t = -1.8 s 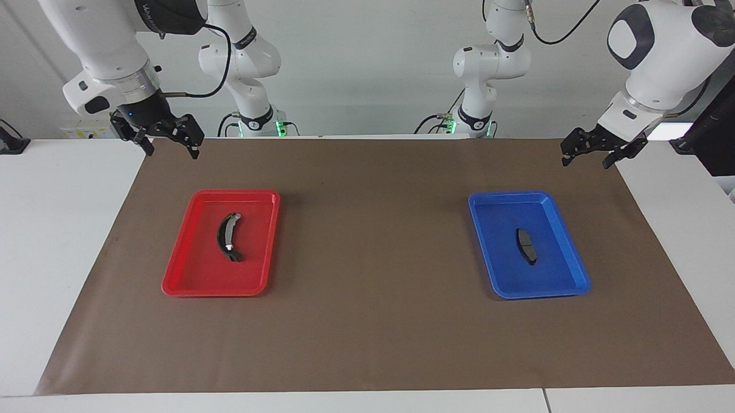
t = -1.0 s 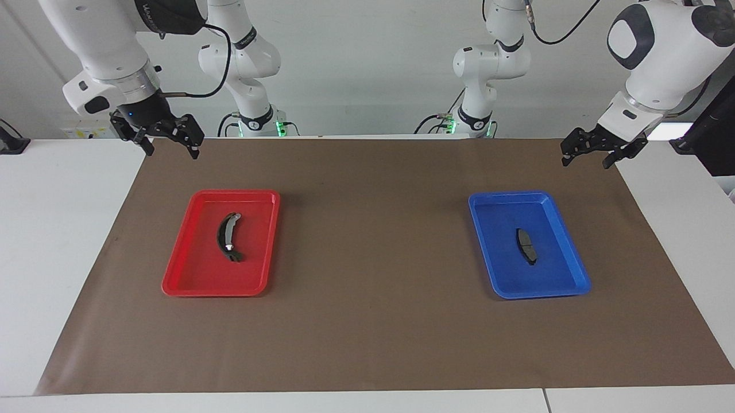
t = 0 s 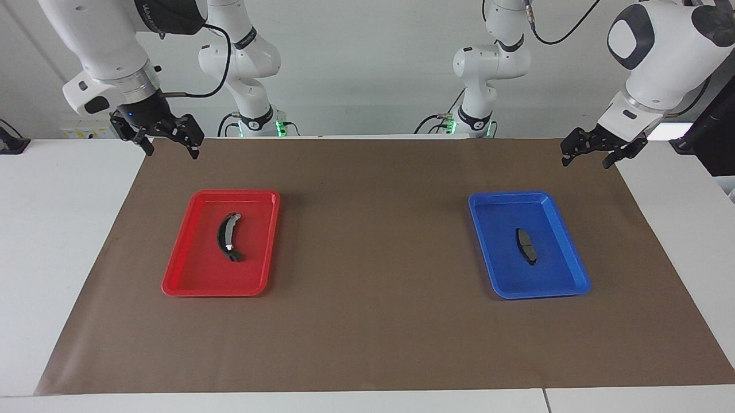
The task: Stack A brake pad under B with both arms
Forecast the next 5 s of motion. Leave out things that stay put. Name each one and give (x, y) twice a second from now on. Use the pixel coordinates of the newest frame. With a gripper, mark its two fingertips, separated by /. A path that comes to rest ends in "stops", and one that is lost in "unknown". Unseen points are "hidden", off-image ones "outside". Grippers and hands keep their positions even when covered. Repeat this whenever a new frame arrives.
curved brake shoe with silver rib: (230, 236) (230, 236) (230, 236) (230, 236) (230, 236) (230, 236) (230, 236) (230, 236) (231, 232) (233, 228) (293, 234)
small dark brake pad: (526, 245) (526, 245) (526, 245) (526, 245) (526, 245) (526, 245) (513, 242) (430, 237) (404, 242) (385, 249) (385, 249)
robot's left gripper: (569, 162)/(608, 163) (569, 162)/(608, 163) (564, 190)/(601, 191) (535, 237)/(568, 238) (513, 241)/(542, 242) (518, 242)/(531, 242) (510, 235)/(524, 236) (420, 231)/(433, 231) (378, 241)/(391, 241) (373, 241)/(404, 242) (444, 225)/(478, 224)
robot's right gripper: (152, 152)/(194, 155) (152, 152)/(194, 155) (151, 152)/(193, 155) (153, 157)/(194, 160) (186, 204)/(223, 204) (208, 232)/(240, 229) (212, 239)/(243, 236) (218, 240)/(238, 238) (216, 239)/(231, 238) (223, 229)/(238, 228) (272, 230)/(288, 227)

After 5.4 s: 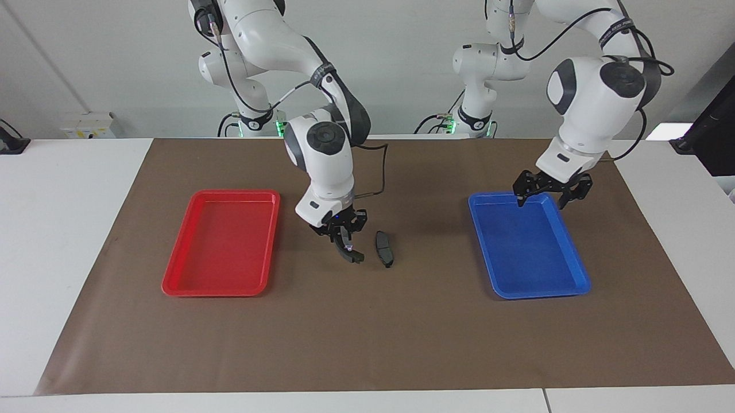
curved brake shoe with silver rib: (347, 240) (373, 244) (385, 245) stops
robot's left gripper: (522, 205)/(559, 206) (563, 173)/(601, 173) (574, 161)/(612, 162) stops
robot's right gripper: (332, 240)/(347, 238) (358, 250)/(373, 248) (372, 250)/(386, 247) (370, 254)/(385, 251) (370, 254)/(383, 252) (369, 254)/(384, 252) (357, 253)/(389, 248) (270, 242)/(308, 246) (180, 208)/(218, 218) (131, 157)/(170, 165) (144, 147)/(184, 153)

